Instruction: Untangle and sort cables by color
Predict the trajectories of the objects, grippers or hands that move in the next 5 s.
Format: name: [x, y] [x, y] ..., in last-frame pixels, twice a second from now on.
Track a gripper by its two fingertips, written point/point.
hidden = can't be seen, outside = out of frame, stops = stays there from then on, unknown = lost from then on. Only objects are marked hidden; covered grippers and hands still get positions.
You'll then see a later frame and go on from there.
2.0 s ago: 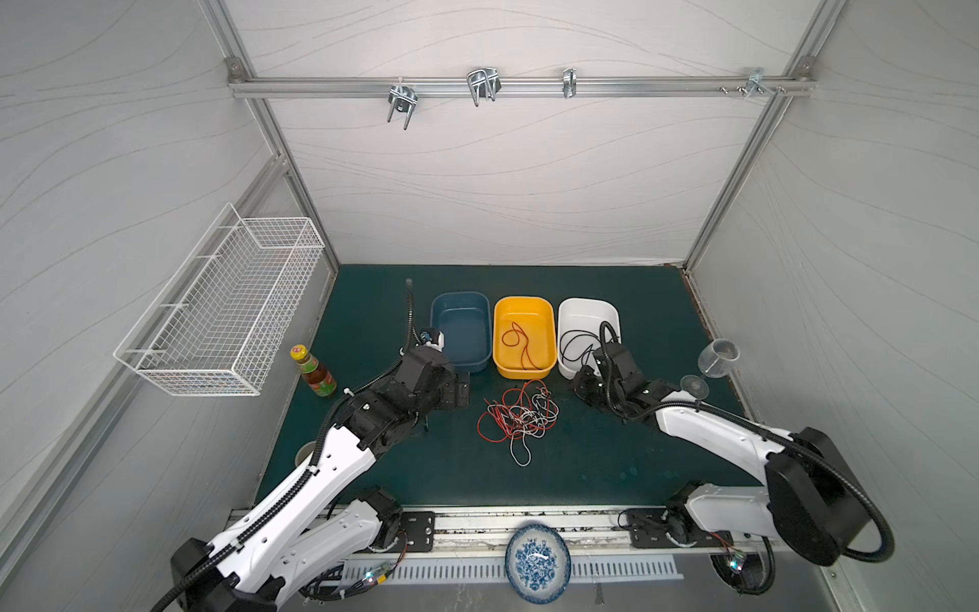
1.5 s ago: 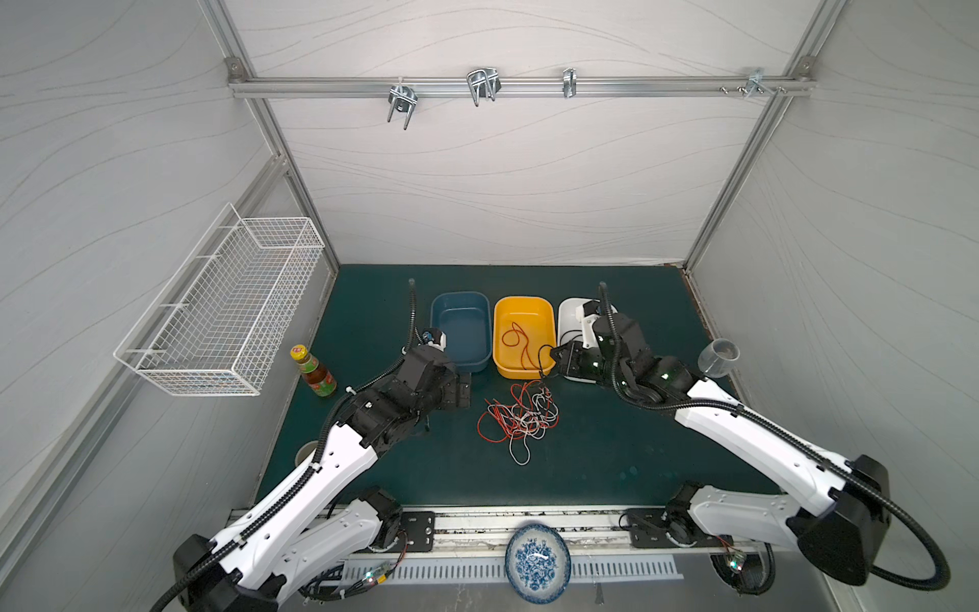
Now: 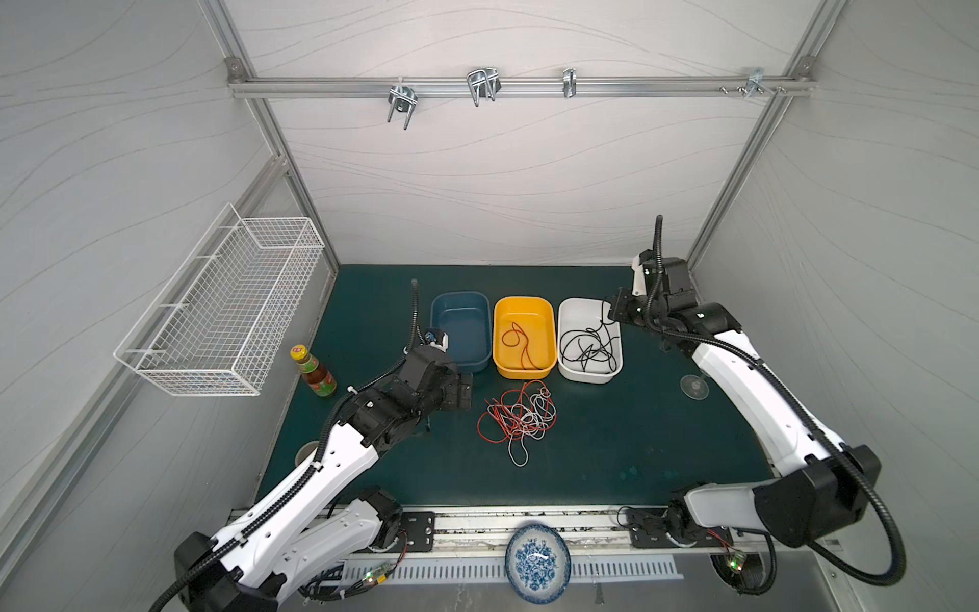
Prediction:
left gripper: [471, 379]/[471, 404] [471, 379]/[471, 404] [471, 379]/[471, 404] [471, 379]/[471, 404] [471, 379]/[471, 404] [472, 380]/[472, 405] [476, 382]/[474, 408] [486, 399]/[482, 424] [486, 415]/[484, 439] [479, 425]/[479, 445] [475, 431]/[475, 450]
right gripper: [610, 311]/[610, 317] [598, 319]/[598, 325] [585, 328]/[585, 334] [582, 326]/[582, 335] [584, 320]/[584, 335] [583, 322]/[582, 340] [552, 363]/[556, 381] [530, 402]/[538, 420] [521, 415]/[530, 434] [507, 416]/[515, 433] [505, 408]/[509, 417]

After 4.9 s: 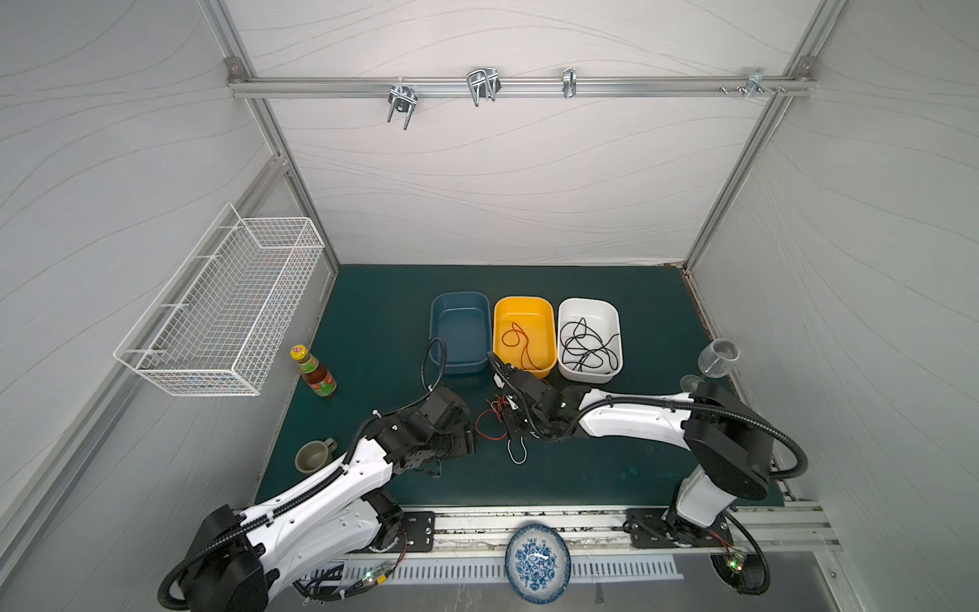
red cable: [503, 418] [505, 413] [507, 408] [510, 395] [539, 373] [545, 343] [562, 328] [549, 336] [537, 344] [528, 349] [526, 349]
left gripper: [474, 431]/[474, 450] [477, 431]/[477, 448] [480, 430]/[480, 447] [483, 422]/[483, 440] [480, 404]/[480, 429] [468, 384]/[468, 412] stops
right gripper: [503, 410]/[508, 419] [510, 399]/[513, 407] [517, 388]/[519, 394] [531, 370]/[533, 375] [559, 343]/[560, 348] [568, 326]/[569, 330] [570, 297]/[571, 304] [554, 306]/[556, 312] [539, 315]/[540, 321] [527, 326]/[528, 333] [521, 337]/[523, 343]

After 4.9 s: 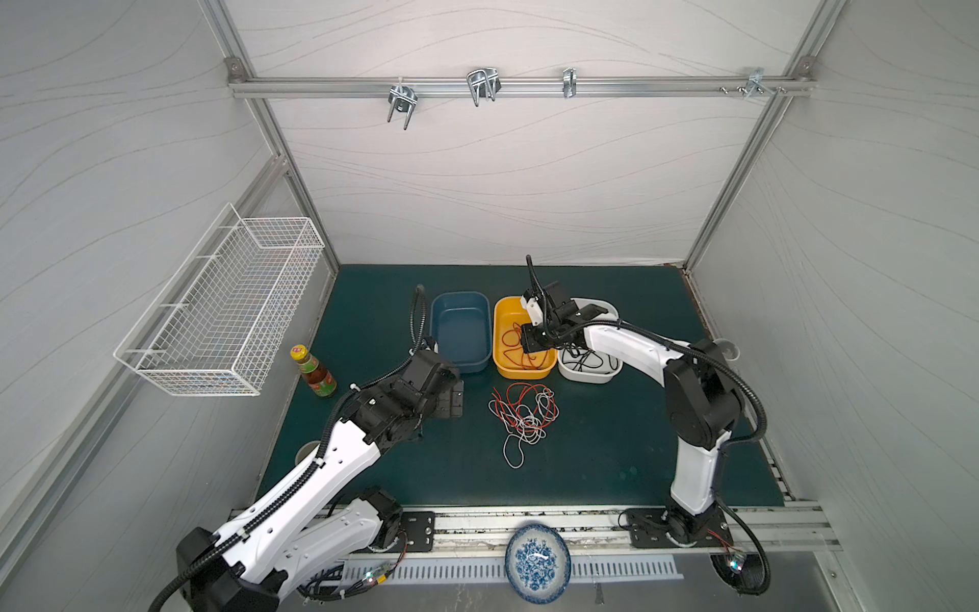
red cable: [517, 405] [517, 405] [517, 405] [517, 405] [517, 405] [517, 405] [517, 405] [517, 405] [519, 403] [523, 394] [526, 382]
left gripper: [462, 386]/[460, 413] [462, 386]/[460, 413] [462, 386]/[460, 413] [470, 390]/[467, 417] [486, 394]/[483, 422] [500, 396]/[498, 421] [506, 397]/[502, 420] [509, 401]/[505, 414] [511, 399]/[510, 405] [519, 378]/[518, 384] [528, 355]/[528, 361]
right gripper: [522, 337]/[523, 343] [518, 337]/[521, 347] [516, 332]/[520, 347] [535, 345]/[542, 364] [567, 373]/[576, 395] [597, 396]/[608, 420] [609, 404]/[622, 432] [611, 407]/[624, 437] [609, 407]/[623, 439] [604, 411]/[619, 441] [598, 416]/[615, 444]

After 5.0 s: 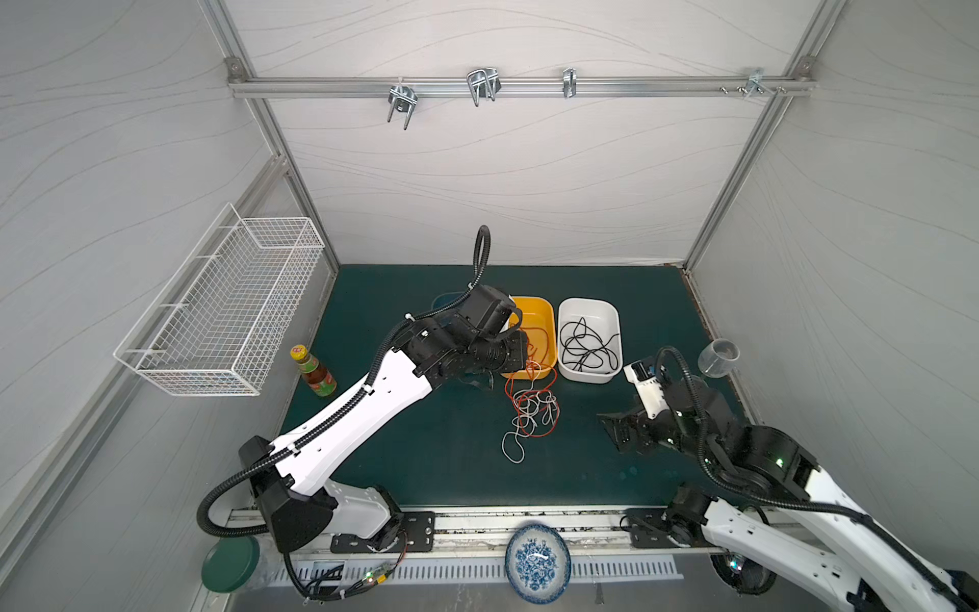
red cable: [526, 382] [534, 372] [533, 376] [533, 379] [533, 380] [532, 381] [533, 382] [531, 380] [529, 356] [528, 326] [528, 304]
white cable: [537, 404] [535, 393] [538, 399] [539, 400] [538, 402] [538, 404] [540, 405] [539, 403] [548, 405] [560, 409] [570, 412]
left gripper: [528, 355]/[528, 361] [529, 341]/[529, 347] [530, 351]/[530, 357] [530, 357]/[530, 363] [529, 359]/[529, 365] [529, 360]/[529, 367] [534, 361]/[534, 367] [533, 361]/[533, 367] [526, 339]/[526, 345] [518, 311]/[518, 317] [512, 290]/[512, 296]
right gripper: [598, 416]/[615, 444] [595, 415]/[613, 444] [564, 398]/[584, 424] [554, 384]/[572, 407] [544, 391]/[561, 415] [542, 392]/[556, 416] [546, 379]/[556, 403] [549, 380]/[556, 405] [562, 395]/[567, 417] [578, 413]/[580, 431] [591, 426]/[591, 441]

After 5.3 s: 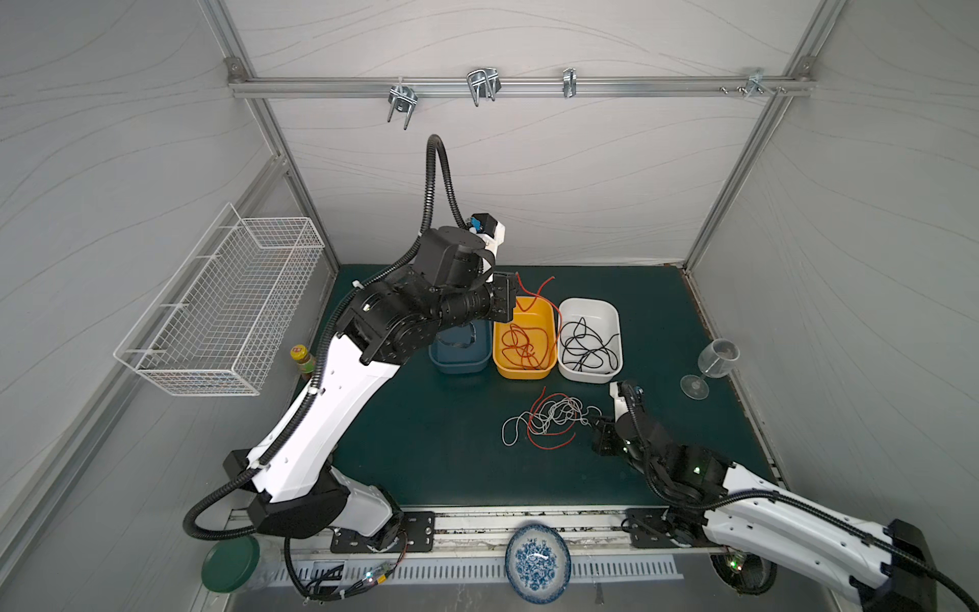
red cable: [534, 306] [538, 315] [534, 327] [530, 338] stops
white cable: [572, 412] [580, 410] [577, 404] [570, 400] [568, 399] [566, 399] [563, 397] [563, 393] [564, 386] [567, 372] [565, 367]
left gripper: [516, 292]/[516, 298] [531, 301]/[529, 308] [523, 312]/[522, 318] [523, 333]/[520, 337] [515, 336]/[511, 339] [514, 338]/[507, 341] [523, 345]/[509, 348] [523, 345]/[511, 353] [518, 341]/[515, 358] [532, 364]/[527, 380] [551, 383]/[543, 399]
right gripper: [593, 422]/[593, 436] [601, 410]/[603, 418] [590, 390]/[592, 396] [584, 380]/[586, 386] [581, 378]/[583, 384] [577, 377]/[578, 383] [572, 376]/[574, 382] [573, 369]/[575, 375] [576, 356]/[578, 361] [578, 338]/[578, 342] [575, 334]/[575, 339]

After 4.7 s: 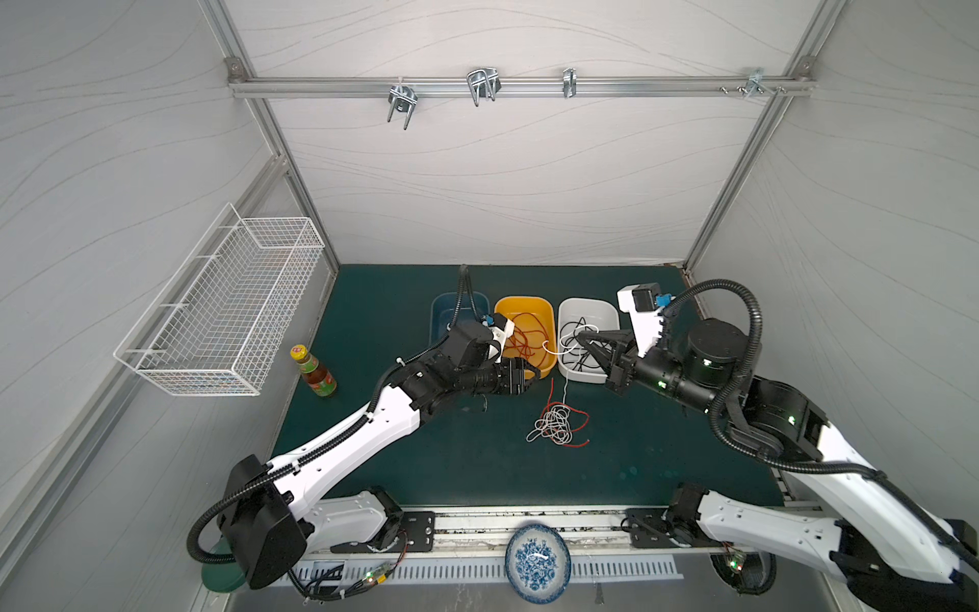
red cable: [564, 416] [563, 419] [563, 419] [560, 423] [556, 427] [552, 432] [543, 439] stops
white cable: [568, 367] [563, 367] [555, 367] [559, 372] [563, 377] [566, 383] [556, 383] [512, 346] [492, 339] [472, 333] [463, 338]
left gripper: [540, 369]/[534, 386] [558, 393]/[549, 409] [568, 389]/[557, 407] [562, 381]/[554, 395] [557, 373]/[551, 383] [551, 366]/[548, 372] [533, 353]/[532, 359] [479, 325]/[479, 331] [465, 320]/[463, 325] [451, 315]/[447, 319] [453, 323]/[442, 326]
right gripper: [577, 334]/[577, 338] [574, 335]/[574, 340] [564, 340]/[564, 344] [570, 347]/[571, 353] [575, 355]/[577, 362] [581, 368]/[583, 378] [584, 394]/[591, 416] [587, 396]/[597, 420] [601, 396]/[613, 424] [615, 396]/[629, 427] [626, 393]/[642, 430]

